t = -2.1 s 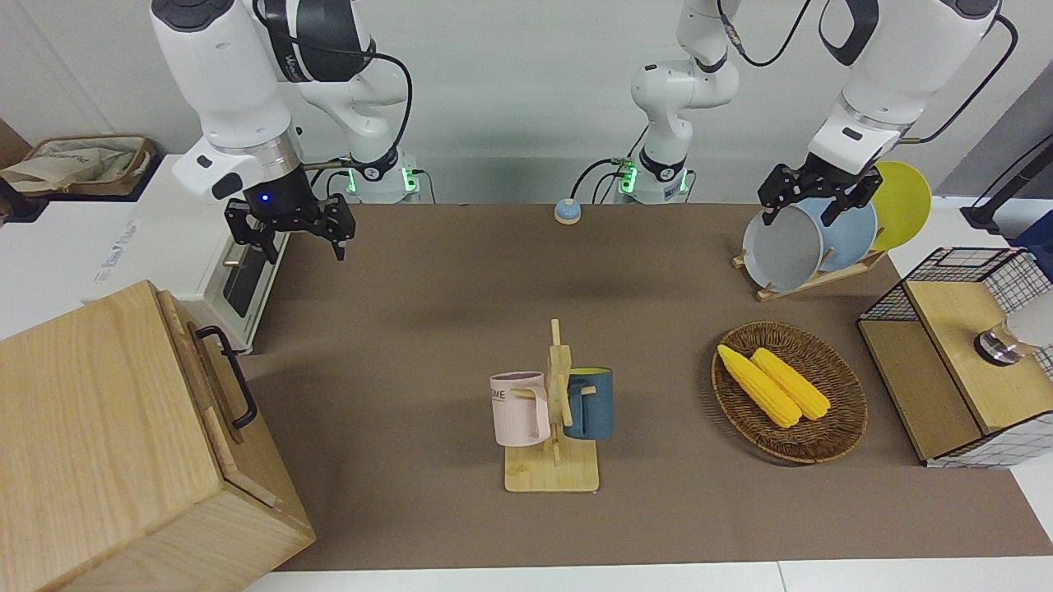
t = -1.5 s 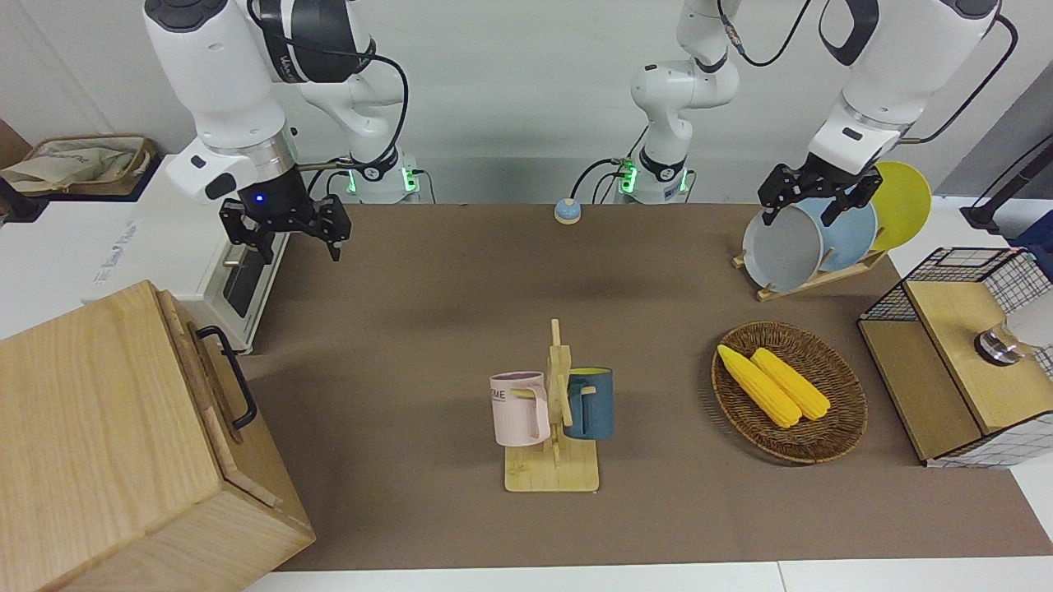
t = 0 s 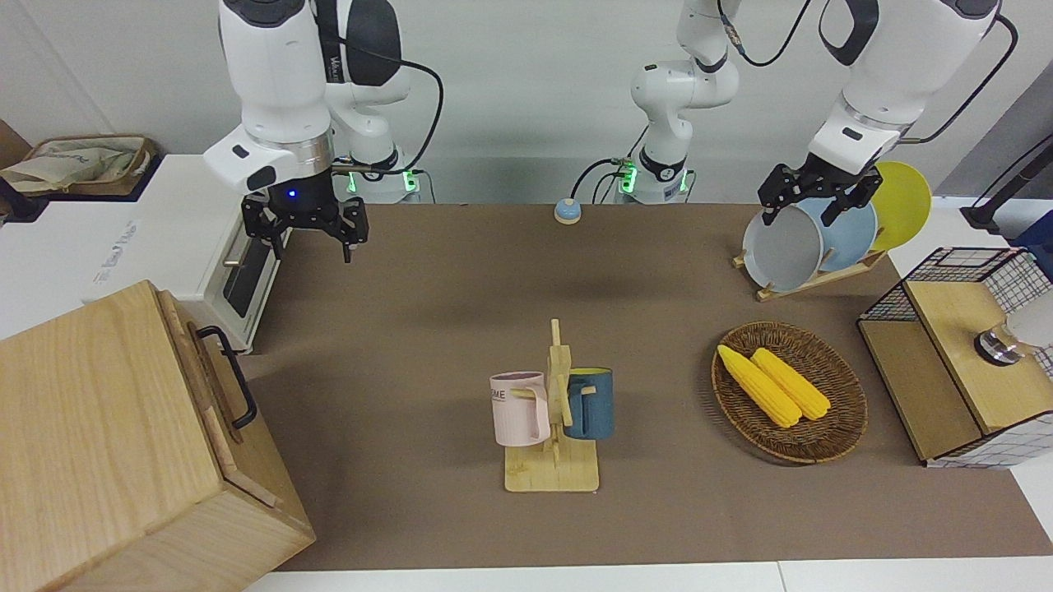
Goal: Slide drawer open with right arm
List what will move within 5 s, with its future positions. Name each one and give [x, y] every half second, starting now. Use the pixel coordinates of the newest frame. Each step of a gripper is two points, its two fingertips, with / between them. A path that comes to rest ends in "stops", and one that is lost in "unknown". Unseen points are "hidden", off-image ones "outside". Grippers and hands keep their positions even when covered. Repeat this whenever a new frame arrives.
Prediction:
robot's right gripper: [284, 255]/[347, 258] [320, 252]/[382, 264] [338, 260]/[394, 279] [327, 266]/[374, 291] [318, 273]/[354, 302] [310, 286]/[338, 314] [284, 328]/[303, 350] [247, 344]/[268, 367] [222, 347]/[247, 371] [217, 355]/[241, 379] [215, 371]/[221, 376]

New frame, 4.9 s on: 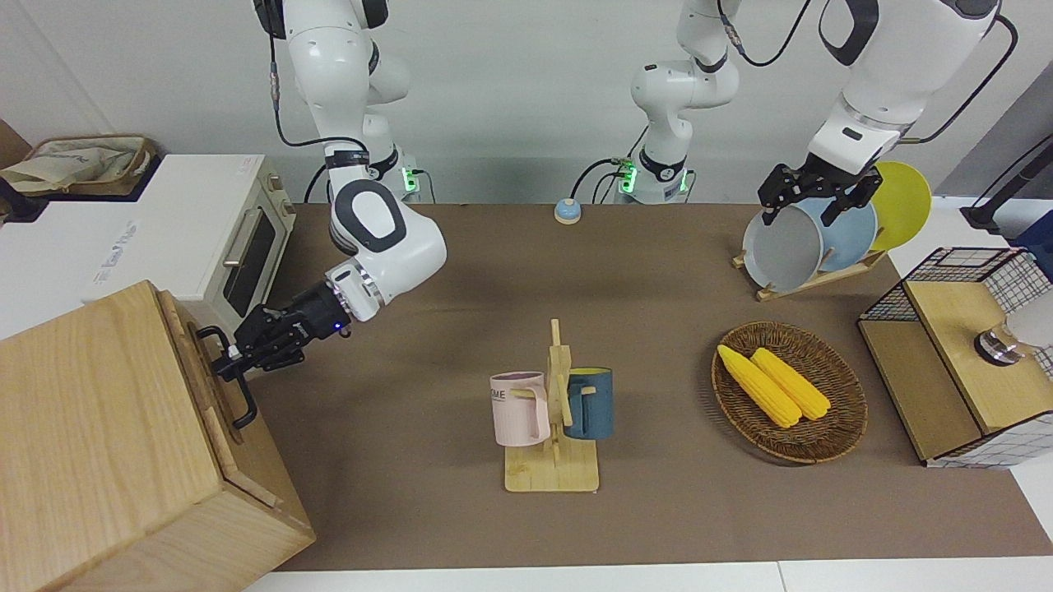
wooden drawer with black handle: [135, 441] [146, 435] [179, 419] [215, 400] [258, 378] [285, 364] [291, 360] stops
small green box: hidden hidden hidden [254, 361] [301, 339] [329, 325] [336, 321] stops
robot's right gripper: [214, 370]/[223, 378] [218, 371]/[224, 376] [254, 354]/[259, 359] [305, 328]/[309, 334] [351, 307]/[354, 312] [378, 292]/[381, 298] [384, 289]/[387, 295] [390, 286]/[392, 292] [392, 276]/[402, 302] [399, 269]/[411, 301] [436, 260]/[451, 291]

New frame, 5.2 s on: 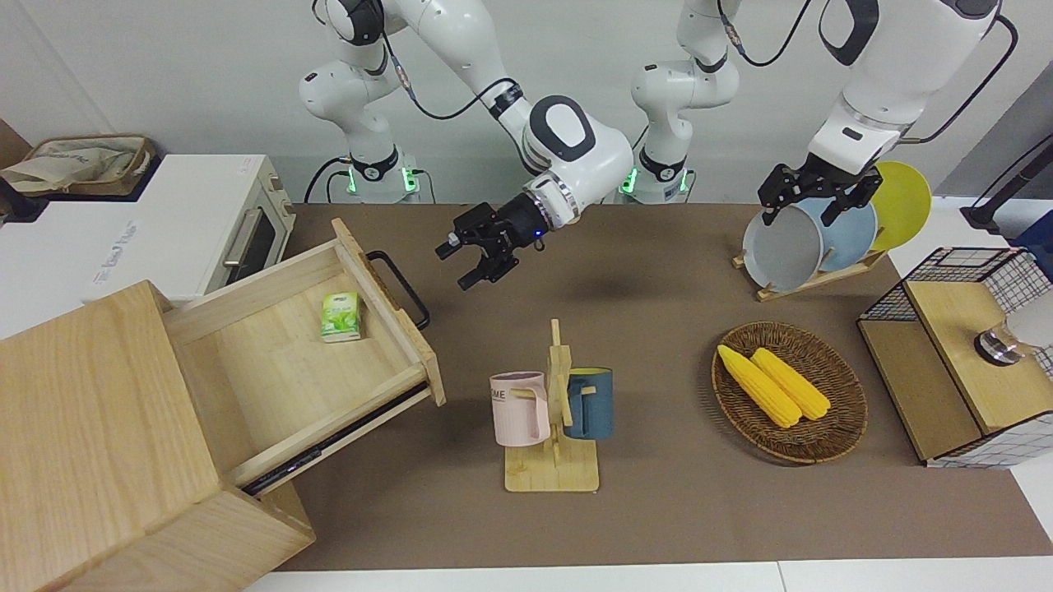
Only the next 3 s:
robot's right gripper: [440, 256]/[459, 286] [425, 226]/[465, 252] [365, 198]/[423, 217] [276, 212]/[338, 215] [244, 230]/[308, 228] [239, 248]/[301, 245] [248, 253]/[310, 249]

